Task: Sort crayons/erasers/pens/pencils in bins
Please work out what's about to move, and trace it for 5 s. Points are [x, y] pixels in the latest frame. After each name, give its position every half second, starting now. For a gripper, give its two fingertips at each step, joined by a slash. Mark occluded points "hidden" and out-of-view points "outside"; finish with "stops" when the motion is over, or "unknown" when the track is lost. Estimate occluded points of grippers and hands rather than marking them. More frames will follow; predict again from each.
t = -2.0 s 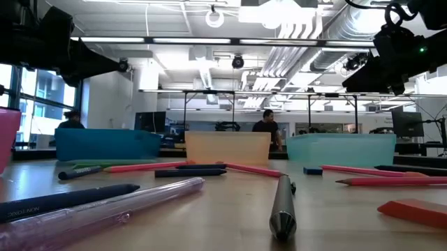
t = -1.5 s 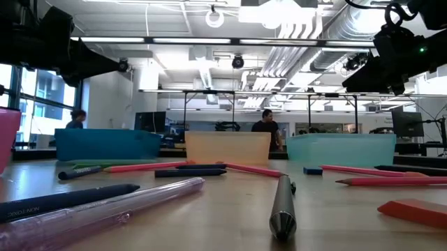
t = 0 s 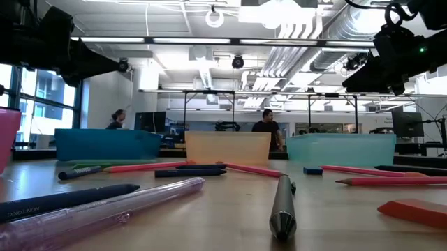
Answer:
robot's right gripper: [342, 87]/[346, 91] [342, 87]/[346, 91] [343, 87]/[347, 92] [349, 79]/[356, 87] [359, 81]/[367, 88] [402, 119]/[408, 123] [419, 131]/[420, 133] [441, 141]/[440, 142] outside outside/[445, 163] outside/[443, 168]

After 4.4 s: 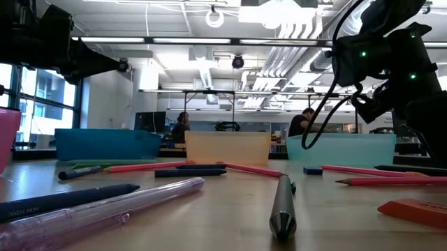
small pink eraser: hidden hidden hidden hidden hidden hidden hidden [325, 90] [326, 101] [327, 118] [328, 129]
robot's right gripper: outside/[444, 163] outside/[443, 167] outside/[442, 168] outside outside outside [417, 157]/[418, 157] [327, 101]/[329, 102] [323, 102]/[326, 102] [323, 128]/[326, 127] [320, 130]/[331, 130]

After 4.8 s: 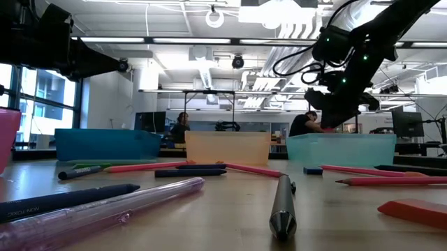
robot's left gripper: [119, 66]/[120, 63] [119, 61]/[120, 57] [121, 34]/[123, 29] [134, 55]/[137, 49] [136, 99]/[139, 92] [134, 134]/[137, 131] [137, 148]/[140, 147] [154, 143]/[151, 143] [150, 157]/[145, 159] [150, 158]/[147, 161] [150, 163]/[146, 166]
robot's right gripper: [322, 129]/[330, 129] [318, 124]/[332, 124] [320, 101]/[333, 102] [323, 105]/[336, 106] stops

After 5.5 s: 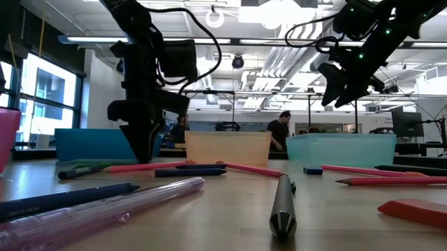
translucent teal pen: [109, 162] [117, 158] [115, 157] [116, 159] [117, 161] stops
robot's left gripper: [148, 165]/[146, 166] [146, 166]/[145, 166] [146, 166]/[145, 166] [145, 163]/[145, 163] [144, 162]/[144, 162] [142, 160]/[142, 160] [151, 147]/[151, 147] [154, 146]/[153, 146] [157, 150]/[154, 152] [153, 158]/[150, 159] [147, 168]/[144, 169]

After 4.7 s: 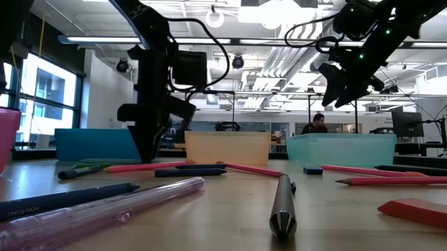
translucent teal pen: [119, 161] [120, 161] [121, 161] [128, 129] [133, 100] [127, 114] hidden hidden hidden hidden hidden
robot's left gripper: [150, 164]/[147, 166] [146, 169]/[144, 170] [145, 166]/[145, 166] [152, 128]/[151, 128] [160, 80]/[160, 80] [140, 106]/[140, 106] [136, 110]/[137, 110] [152, 76]/[153, 76] [160, 81]/[161, 80] [153, 91]/[153, 90] [154, 90]/[154, 89]
robot's right gripper: [324, 106]/[335, 107] [324, 106]/[336, 107] [324, 106]/[336, 108] [325, 107]/[337, 108] [325, 107]/[336, 108] [325, 107]/[337, 108] [315, 102]/[326, 105] [294, 70]/[301, 78] [309, 57]/[314, 70] [339, 84]/[348, 96] [359, 100]/[368, 104]

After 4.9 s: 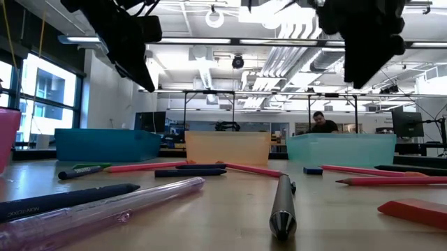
pink pencil with orange eraser cap: [374, 172] [374, 172] [374, 172] [370, 172] [366, 172] [364, 170] [314, 113] [255, 61] [241, 61] [233, 92] [226, 121]
robot's right gripper: [348, 86]/[357, 91] [380, 131]/[392, 132] [399, 169]/[410, 166] [402, 182]/[412, 179] [414, 190]/[420, 189] [410, 185]/[411, 185] [340, 124]/[341, 124] [260, 73]/[260, 73] [252, 72]/[252, 72] [240, 103]/[240, 104] [239, 133]/[239, 133]

